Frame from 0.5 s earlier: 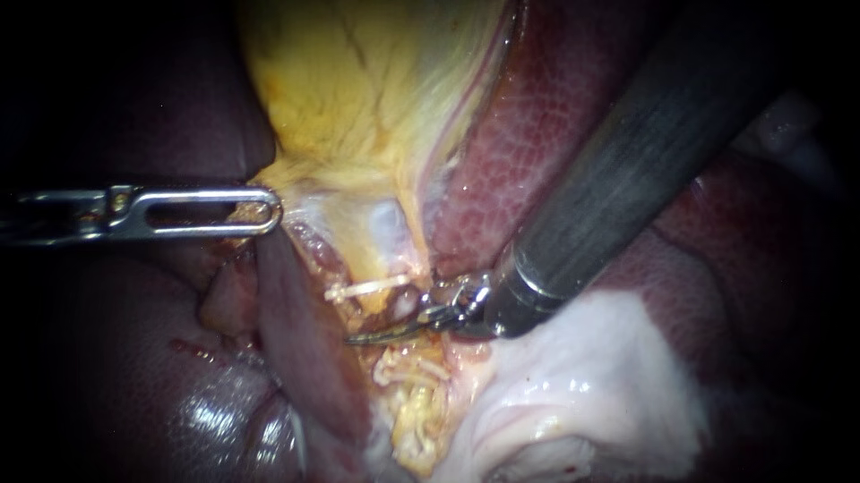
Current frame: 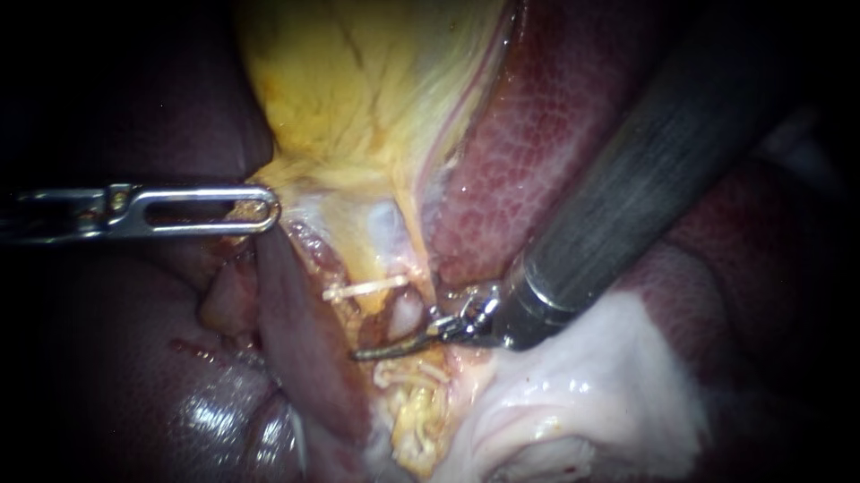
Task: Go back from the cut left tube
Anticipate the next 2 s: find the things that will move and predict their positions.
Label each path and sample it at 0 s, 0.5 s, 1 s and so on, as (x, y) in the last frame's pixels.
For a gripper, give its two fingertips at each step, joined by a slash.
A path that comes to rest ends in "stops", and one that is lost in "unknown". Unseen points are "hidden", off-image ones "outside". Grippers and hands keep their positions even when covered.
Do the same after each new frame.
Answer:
yellow gallbladder with clipped tubes: (376, 134) (376, 134) (376, 134) (379, 134) (403, 137)
left gripper: (278, 207)/(275, 212) (278, 207)/(275, 212) (278, 207)/(275, 212) (284, 207)/(281, 212) (364, 223)/(360, 228)
right gripper: (351, 357)/(352, 353) (383, 387)/(370, 364) (458, 362)/(438, 311) (536, 293)/(516, 229) (544, 294)/(524, 231)

